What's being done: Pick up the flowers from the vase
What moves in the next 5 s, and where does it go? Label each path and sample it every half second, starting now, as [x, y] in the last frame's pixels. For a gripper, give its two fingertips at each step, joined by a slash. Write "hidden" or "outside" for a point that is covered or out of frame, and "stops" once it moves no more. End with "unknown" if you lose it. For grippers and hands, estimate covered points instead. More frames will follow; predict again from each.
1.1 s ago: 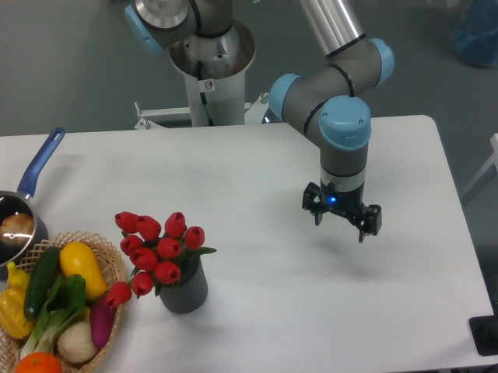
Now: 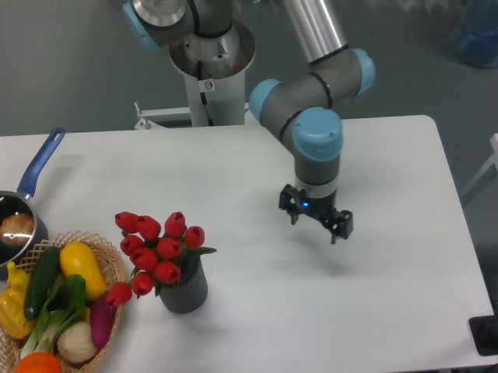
red tulip bouquet: [158, 256] [158, 256] [158, 256] [158, 256] [158, 256] [147, 253] [139, 252] [145, 234] [153, 203] [168, 178] [254, 190]
gripper: [329, 239]/[293, 221] [317, 239]/[279, 221] [271, 247]/[233, 224] [226, 255]/[190, 224] [196, 260]/[163, 225] [169, 261]/[148, 235] [162, 252]/[158, 246] [161, 245]/[155, 240] [168, 203]/[161, 197] [175, 182]/[167, 176] [255, 189]/[247, 183]

